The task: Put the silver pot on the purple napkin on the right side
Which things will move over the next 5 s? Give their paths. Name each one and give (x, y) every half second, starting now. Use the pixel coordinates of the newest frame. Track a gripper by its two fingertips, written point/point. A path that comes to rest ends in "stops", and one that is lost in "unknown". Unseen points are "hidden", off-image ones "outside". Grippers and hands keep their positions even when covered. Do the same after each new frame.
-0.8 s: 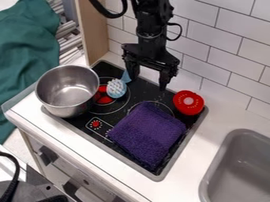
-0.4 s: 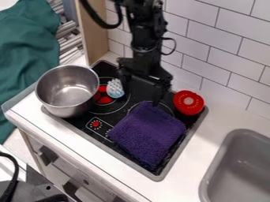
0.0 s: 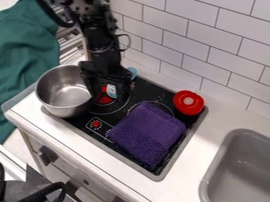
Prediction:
silver pot: (67, 91) (53, 86) (53, 86) (53, 86) (55, 85) (58, 83) (61, 81) (68, 80) (93, 79) (121, 85) (138, 106)
black robot gripper: (96, 99)/(122, 105) (78, 95)/(104, 101) (71, 93)/(97, 99) (64, 91)/(90, 97) (63, 89)/(86, 95) (71, 89)/(86, 93) (79, 89)/(86, 91) (88, 88)/(92, 89) (118, 90)/(122, 92) (151, 100)/(155, 102) (167, 123)/(172, 125)

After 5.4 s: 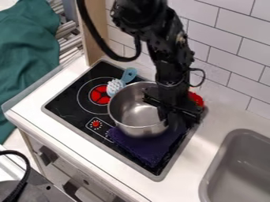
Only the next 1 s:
black robot gripper: (168, 127)/(173, 130) (158, 120)/(178, 129) (148, 100)/(181, 116)

